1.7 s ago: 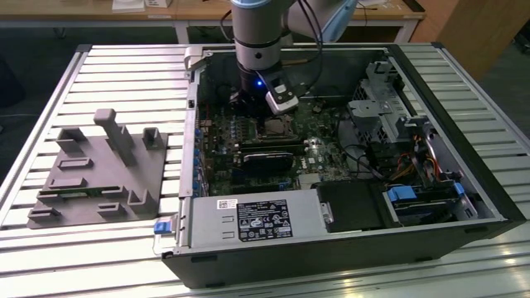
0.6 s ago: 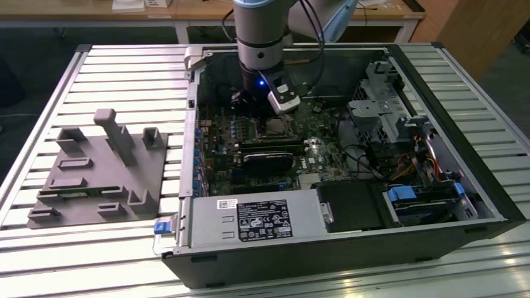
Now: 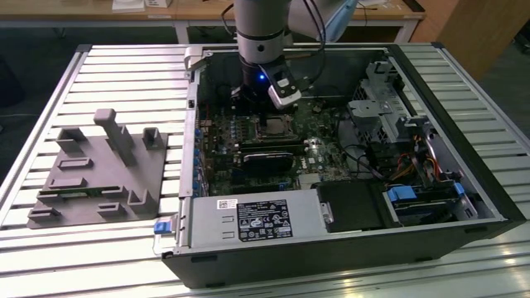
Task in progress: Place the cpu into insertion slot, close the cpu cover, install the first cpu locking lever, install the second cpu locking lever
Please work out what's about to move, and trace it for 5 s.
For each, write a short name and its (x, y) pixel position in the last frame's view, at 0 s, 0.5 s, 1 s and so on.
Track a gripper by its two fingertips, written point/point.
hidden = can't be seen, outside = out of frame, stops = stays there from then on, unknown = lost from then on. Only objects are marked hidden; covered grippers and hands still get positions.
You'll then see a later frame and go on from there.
gripper: (265, 129)/(265, 129) (267, 128)/(267, 128) (272, 128)/(272, 128) (275, 127)/(275, 127) (276, 124)/(276, 124) (276, 120)/(276, 120) (276, 119)/(276, 119) (276, 119)/(276, 119) (276, 119)/(276, 119) (275, 119)/(274, 119) (269, 119)/(269, 119)

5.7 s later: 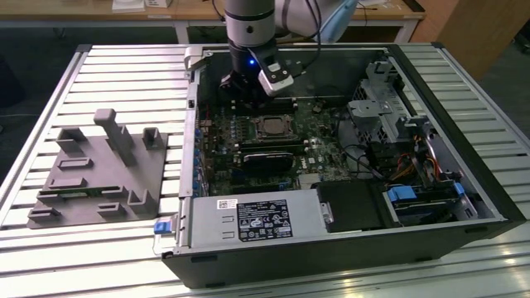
metal cpu locking lever: (247, 106) (247, 106) (248, 106) (251, 105) (251, 105) (251, 105) (251, 105) (255, 105) (263, 107) (269, 110) (269, 110)
gripper: (258, 120)/(257, 120) (253, 120)/(252, 120) (250, 115)/(250, 115) (247, 112)/(247, 112) (246, 109)/(246, 109) (246, 108)/(245, 108) (247, 107)/(246, 107) (251, 107)/(250, 107) (256, 107)/(256, 107) (263, 107)/(262, 107) (264, 106)/(263, 106)

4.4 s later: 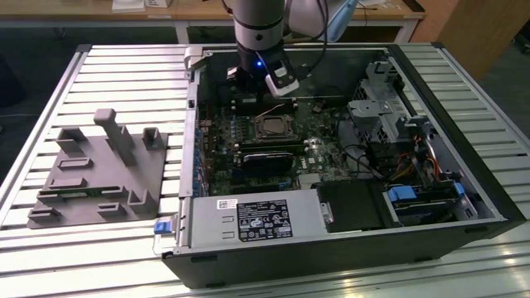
gripper: (262, 107)/(261, 107) (264, 106)/(263, 106) (264, 108)/(264, 108) (266, 110)/(266, 110) (267, 111)/(267, 111) (269, 112)/(269, 112) (273, 112)/(273, 112) stops

